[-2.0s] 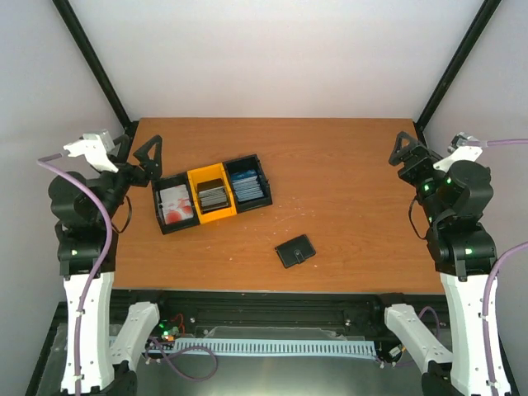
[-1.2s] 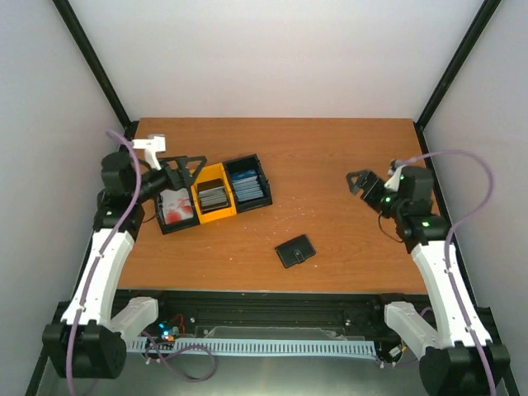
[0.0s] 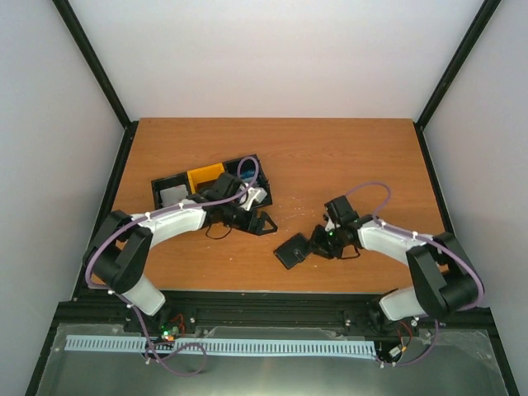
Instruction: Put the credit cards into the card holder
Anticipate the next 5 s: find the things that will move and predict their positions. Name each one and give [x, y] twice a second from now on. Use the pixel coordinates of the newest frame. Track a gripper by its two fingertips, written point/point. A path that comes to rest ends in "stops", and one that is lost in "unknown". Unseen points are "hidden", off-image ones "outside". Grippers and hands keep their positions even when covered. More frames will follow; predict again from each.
robot's left gripper: [262, 226]/[277, 230] [257, 231]/[272, 232] [255, 234]/[271, 232] [248, 237]/[263, 234] [249, 236]/[265, 232] [253, 236]/[268, 233] [260, 236]/[274, 233] [261, 236]/[275, 233] [261, 236]/[275, 233] [264, 237]/[278, 234] [281, 238]/[293, 237]
robot's right gripper: [306, 247]/[313, 251] [297, 222]/[306, 225] [293, 238]/[310, 238] [291, 248]/[306, 245] [300, 249]/[305, 248] [300, 246]/[300, 246] [299, 241]/[312, 241] [297, 247]/[312, 245] [300, 249]/[309, 248] [306, 248]/[308, 248] [303, 243]/[304, 244]

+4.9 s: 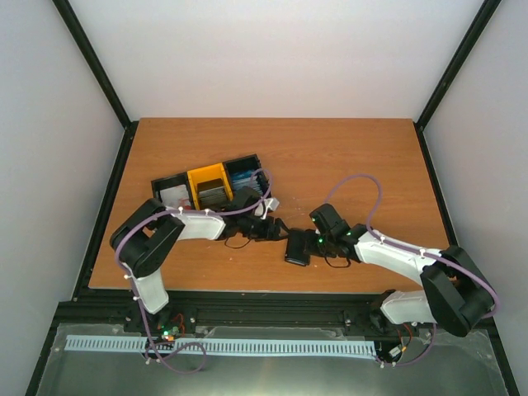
black card holder wallet: [299, 247] [292, 240] [295, 241] [299, 244] [294, 241] [296, 238] [297, 238] [293, 241] [296, 244] [294, 240] [285, 240]
robot's left gripper: [279, 237]/[292, 236] [286, 242]/[294, 241] [284, 240]/[289, 240] [284, 236]/[296, 235] [285, 236]/[292, 235] [290, 235]/[292, 235] [293, 232]/[295, 232] [284, 237]/[286, 237] [279, 237]/[289, 236] [275, 227]/[294, 225] [272, 232]/[290, 229]
robot's right gripper: [305, 245]/[306, 245] [300, 239]/[300, 239] [310, 243]/[311, 243] [307, 243]/[307, 243] [299, 238]/[299, 238] [305, 238]/[305, 238] [308, 236]/[309, 236] [314, 242]/[315, 242] [316, 240]/[317, 240] [307, 227]/[307, 227] [304, 228]/[304, 228]

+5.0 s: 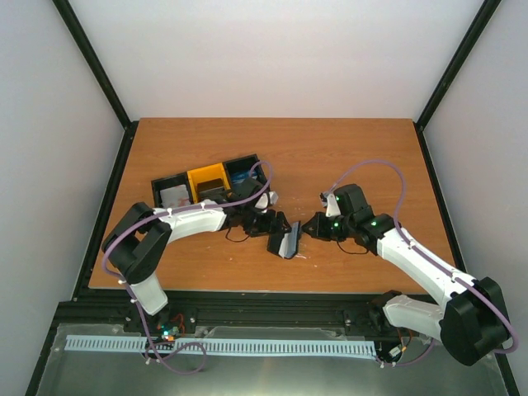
black card holder wallet: [285, 240] [285, 242] [293, 244] stops
robot's left gripper: [272, 232]/[290, 229] [273, 233]/[286, 232] [271, 236]/[283, 235] [275, 237]/[279, 236] [273, 245]/[274, 245] stops
robot's right gripper: [304, 228]/[304, 228] [303, 227]/[304, 227] [330, 235]/[339, 237] [303, 229]/[322, 230] [282, 238]/[308, 238] [276, 240]/[302, 239] [276, 242]/[303, 241] [282, 238]/[310, 238] [289, 243]/[316, 243] [285, 239]/[313, 239] [282, 244]/[307, 245]

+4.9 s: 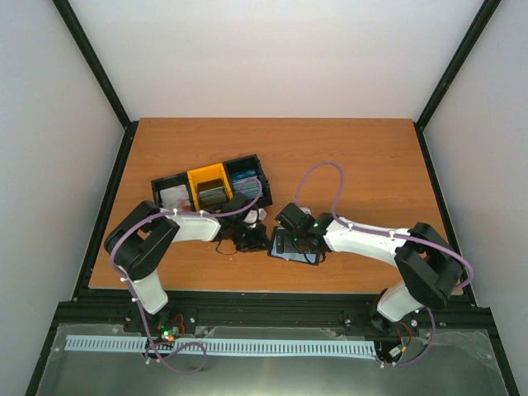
robot's left gripper: [270, 247]/[271, 247] [263, 246]/[267, 245] [233, 220]/[244, 215] [215, 171]/[231, 172] [209, 185]/[216, 193] [207, 174]/[211, 179] [210, 179]/[213, 184] [211, 181]/[215, 188] [211, 183]/[213, 186] [209, 178]/[211, 182] [210, 181]/[213, 187]
robot's right gripper: [280, 243]/[306, 244] [276, 243]/[289, 241] [273, 232]/[291, 230] [279, 199]/[298, 198] [294, 198]/[312, 197] [297, 201]/[315, 200] stops

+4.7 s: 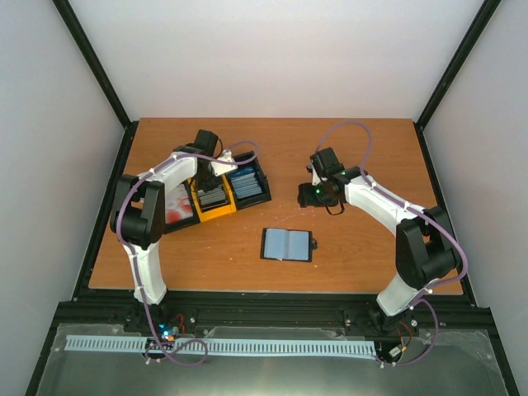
black VIP credit card: [210, 185] [210, 185] [210, 185] [209, 184] [209, 184] [207, 182] [206, 180] [206, 180] [206, 180] [204, 170] [202, 152]
robot's left gripper: [209, 179]/[211, 183] [210, 183]/[212, 186] [209, 182]/[212, 186] [207, 182]/[209, 186] [206, 182]/[209, 186] [206, 180]/[207, 182] [204, 175]/[204, 175] [203, 172]/[205, 175] [204, 174]/[204, 175] [204, 164]/[204, 165] [200, 151]/[201, 151]
robot's right gripper: [299, 200]/[317, 200] [299, 200]/[317, 200] [298, 199]/[317, 199] [298, 199]/[316, 198] [297, 197]/[315, 197] [297, 198]/[315, 197] [296, 197]/[314, 197] [296, 197]/[314, 197] [296, 197]/[314, 197] [281, 190]/[298, 190] [240, 154]/[255, 156]

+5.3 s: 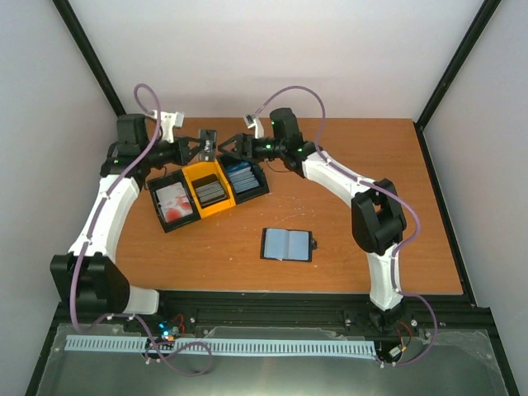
black VIP credit card: [207, 145] [201, 146] [202, 147] [203, 148] [204, 149] [203, 146] [199, 146] [197, 148] [197, 151] [203, 145] [205, 144]
robot's left gripper: [203, 143]/[204, 143] [196, 145]/[196, 145] [197, 144]/[197, 143] [199, 146]/[199, 144] [201, 149]/[201, 148] [199, 144]/[199, 144] [195, 144]/[195, 143] [193, 146]/[194, 145] [191, 150]/[192, 147] [188, 153]/[189, 149] [186, 147]/[186, 141]
robot's right gripper: [219, 149]/[231, 152] [213, 147]/[216, 151] [211, 143]/[211, 146] [208, 149]/[208, 149] [211, 151]/[211, 152] [219, 147]/[220, 149] [208, 142]/[213, 148] [201, 155]/[208, 161] [200, 155]/[200, 155] [208, 152]/[208, 152] [210, 149]/[210, 149]

